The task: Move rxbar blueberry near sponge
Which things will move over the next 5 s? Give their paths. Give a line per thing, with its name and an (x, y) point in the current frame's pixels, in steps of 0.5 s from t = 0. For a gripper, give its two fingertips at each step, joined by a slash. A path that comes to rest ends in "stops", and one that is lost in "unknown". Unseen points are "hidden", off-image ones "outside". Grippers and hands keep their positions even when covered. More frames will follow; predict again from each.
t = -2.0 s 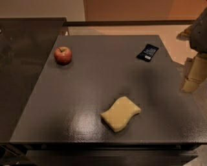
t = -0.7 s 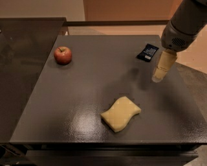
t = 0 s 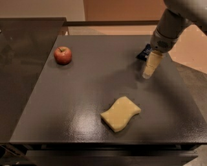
robot gripper: (146, 77)/(153, 41) (146, 76)/(154, 41) (148, 72)/(157, 38) (148, 65)/(158, 33) (148, 60)/(160, 30) (148, 58)/(162, 29) (148, 58)/(164, 30) (148, 59)/(163, 33) (147, 61)/(160, 36) (145, 63)/(156, 41) (144, 62)/(153, 44)

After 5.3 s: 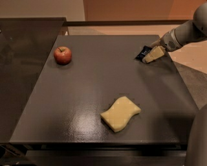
dark blue rxbar blueberry bar: (146, 54) (145, 55) (145, 55) (144, 55) (142, 57) (141, 64) (141, 71) (141, 79) (140, 86) (139, 91) (139, 95)
robot gripper: (144, 61)/(151, 46) (144, 61)/(149, 47) (144, 60)/(147, 48) (143, 60)/(146, 47) (142, 62)/(144, 48) (141, 70)/(142, 54) (141, 77)/(141, 61) (142, 86)/(139, 67) (143, 94)/(138, 74) (142, 99)/(136, 78) (148, 107)/(136, 73)

